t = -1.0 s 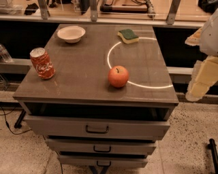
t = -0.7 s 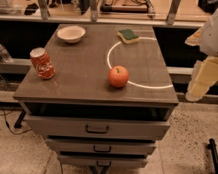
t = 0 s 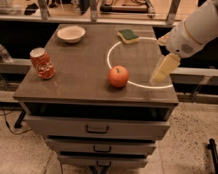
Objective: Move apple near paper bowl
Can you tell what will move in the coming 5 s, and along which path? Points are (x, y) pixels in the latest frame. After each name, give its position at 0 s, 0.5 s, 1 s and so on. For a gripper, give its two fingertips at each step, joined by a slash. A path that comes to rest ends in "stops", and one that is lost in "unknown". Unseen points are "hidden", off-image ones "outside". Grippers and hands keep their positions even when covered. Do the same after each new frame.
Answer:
red apple: (119, 77) (119, 77) (119, 77) (119, 77) (119, 76) (121, 74) (128, 68) (110, 56) (93, 44) (86, 38) (85, 36)
robot gripper: (153, 83)/(157, 41) (141, 82)/(148, 46) (129, 86)/(137, 54) (120, 88)/(126, 59) (113, 84)/(117, 65) (116, 82)/(120, 63) (123, 76)/(127, 57) (105, 64)/(109, 46) (88, 51)/(91, 35) (80, 44)/(85, 29) (79, 41)/(84, 29)

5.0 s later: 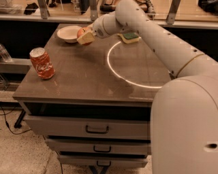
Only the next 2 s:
robot gripper: (79, 41)/(84, 29) (79, 42)/(85, 31) (81, 42)/(89, 31) (85, 43)/(95, 30) (89, 43)/(100, 29)

